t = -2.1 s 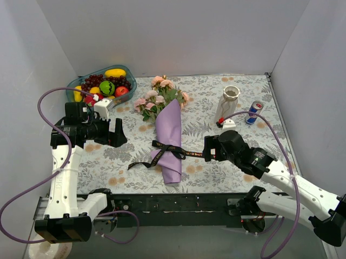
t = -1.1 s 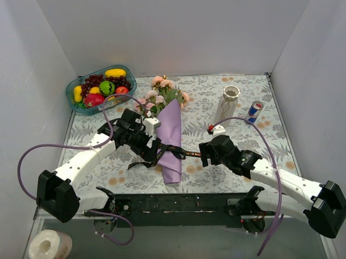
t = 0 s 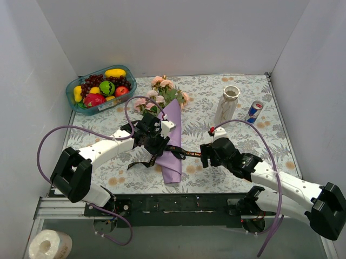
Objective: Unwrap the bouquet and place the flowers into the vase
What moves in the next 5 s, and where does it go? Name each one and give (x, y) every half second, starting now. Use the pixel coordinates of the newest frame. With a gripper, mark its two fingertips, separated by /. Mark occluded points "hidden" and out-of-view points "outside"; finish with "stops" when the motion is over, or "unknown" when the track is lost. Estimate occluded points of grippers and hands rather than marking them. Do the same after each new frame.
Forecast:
black ribbon: (167, 153) (164, 153) (157, 148) (153, 146) (155, 145) (165, 144) (171, 151) (173, 154) stops
purple and pink wrapping paper: (169, 141) (169, 141) (168, 141) (167, 141) (168, 142) (171, 143) (175, 146) (177, 147) stops
robot's left gripper: (158, 151)/(162, 154) (158, 149)/(158, 149) (143, 138)/(144, 138) (143, 142)/(143, 142) (142, 138)/(142, 138) (110, 128)/(111, 128) (86, 130)/(106, 136) (137, 120)/(149, 130) (153, 117)/(161, 124) (158, 116)/(165, 122) (163, 119)/(163, 120)
robot's right gripper: (201, 158)/(217, 154) (198, 163)/(213, 154) (187, 159)/(200, 149) (180, 151)/(187, 146) (191, 140)/(191, 140) (231, 135)/(231, 135) (245, 134)/(267, 137) (235, 119)/(258, 119) (232, 125)/(255, 122) (231, 126)/(253, 122) (230, 126)/(252, 122)

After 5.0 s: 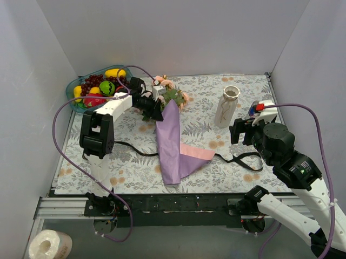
purple and pink wrapping paper: (178, 148) (174, 138) (177, 137) (176, 133) (180, 134) (185, 137) (184, 141) (177, 142) (179, 138) stops
small peach rose stem: (176, 119) (175, 116) (175, 112) stops
robot's left gripper: (163, 119)/(163, 120) (169, 104)/(169, 105) (167, 112)/(177, 122) (155, 123)/(164, 129) (162, 127)/(164, 129) (178, 126)/(180, 128) (188, 110)/(188, 111) (184, 113)/(193, 119) (151, 125)/(161, 127) (148, 134)/(159, 138) (150, 143)/(157, 148)

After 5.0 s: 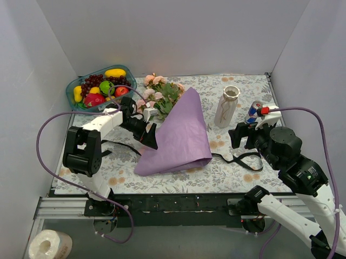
purple and pink wrapping paper: (180, 139) (185, 139) (191, 138) (196, 138) (196, 138) (196, 138) (196, 137) (197, 136) stops
robot's left gripper: (150, 143)/(157, 148) (162, 147)/(163, 149) (183, 126)/(183, 127) (202, 131)/(203, 131) (214, 126)/(215, 126) (224, 121)/(226, 121) (235, 112)/(239, 113) (232, 106)/(237, 108) (183, 115)/(193, 117) (181, 130)/(192, 133) (185, 138)/(187, 138)
robot's right gripper: (229, 130)/(251, 125) (227, 128)/(249, 123) (228, 126)/(250, 121) (232, 124)/(255, 119) (223, 131)/(244, 121) (217, 125)/(236, 112) (215, 121)/(235, 106) (235, 130)/(256, 121) (240, 129)/(261, 124) stops

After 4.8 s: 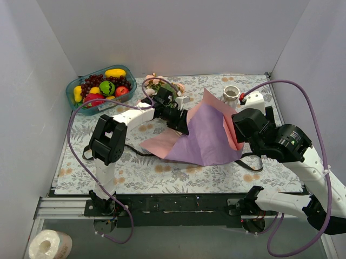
purple and pink wrapping paper: (198, 134) (195, 133) (190, 135) (181, 143) (170, 146) (168, 147) (163, 148) (160, 153) (162, 166) stops
robot's left gripper: (185, 133)/(189, 134) (181, 142)/(182, 142) (151, 128)/(152, 128) (134, 152)/(135, 153) (126, 163)/(126, 164) (120, 141)/(128, 164) (105, 95)/(129, 112) (119, 98)/(140, 107) (122, 114)/(141, 123) (120, 132)/(139, 138) (117, 137)/(136, 144)
robot's right gripper: (243, 130)/(263, 125) (243, 130)/(263, 125) (243, 134)/(263, 130) (234, 133)/(253, 128) (209, 136)/(226, 131) (179, 157)/(192, 148) (168, 179)/(179, 166) (166, 198)/(178, 178) (175, 137)/(193, 130) (170, 125)/(180, 120) (167, 123)/(174, 120)

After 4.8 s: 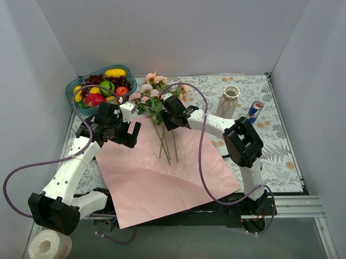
peach rose stem with two large blooms: (163, 106) (164, 106) (162, 104) (163, 81) (205, 41) (242, 28) (247, 27) (243, 32) (234, 44) (229, 50) (229, 50)
robot's right gripper: (169, 126)/(176, 122) (170, 124)/(176, 121) (171, 121)/(171, 121) (175, 101)/(175, 101) (207, 49)/(207, 49) (240, 42)/(240, 42) (246, 37)/(246, 37) (241, 57)/(241, 57) (231, 74)/(249, 73) (225, 79)/(242, 76) (174, 123)/(187, 117)

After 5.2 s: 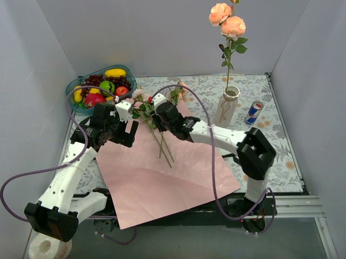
pale pink rose stem: (152, 118) (152, 118) (152, 118) (152, 117) (155, 111) (148, 56) (159, 123) (164, 135) stops
pink rose stem: (145, 125) (145, 125) (145, 125) (145, 124) (148, 118) (142, 79) (161, 135) (164, 144) stops
robot's right gripper: (158, 122)/(164, 118) (158, 129)/(163, 126) (156, 129)/(161, 125) (157, 125)/(159, 123) (158, 117)/(158, 117) (160, 74)/(160, 74) (171, 132)/(171, 132) (170, 135)/(178, 130) (177, 142)/(183, 137) (180, 146)/(186, 141) (177, 140)/(178, 139)

